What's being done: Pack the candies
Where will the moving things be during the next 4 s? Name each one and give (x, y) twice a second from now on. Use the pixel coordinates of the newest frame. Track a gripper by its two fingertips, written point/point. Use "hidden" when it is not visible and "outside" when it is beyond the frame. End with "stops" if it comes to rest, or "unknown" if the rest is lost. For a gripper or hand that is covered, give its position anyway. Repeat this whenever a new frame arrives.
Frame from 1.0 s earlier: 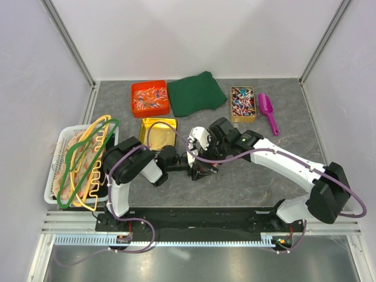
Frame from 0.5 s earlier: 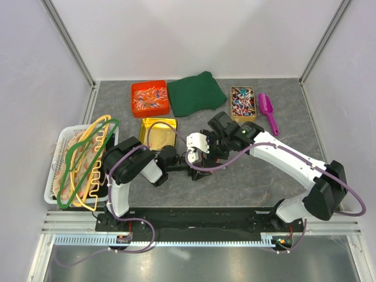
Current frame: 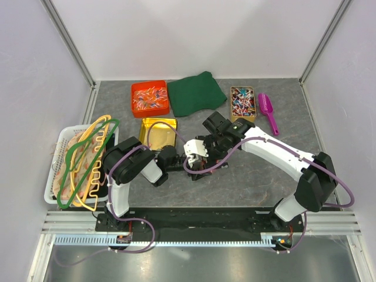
robot's left gripper: (209, 159)/(212, 173) (209, 159)/(212, 173) (209, 159)/(212, 173) (209, 159)/(212, 173) (208, 158)/(211, 172) (209, 158)/(212, 173) (208, 158)/(211, 176) (209, 152)/(211, 171) (188, 137)/(193, 157)
robot's right gripper: (215, 168)/(209, 150) (214, 165)/(208, 149) (213, 164)/(209, 151) (209, 165)/(211, 151) (206, 163)/(212, 151) (205, 163)/(213, 145) (225, 136)/(239, 120) (238, 125)/(256, 111) (245, 119)/(266, 108)

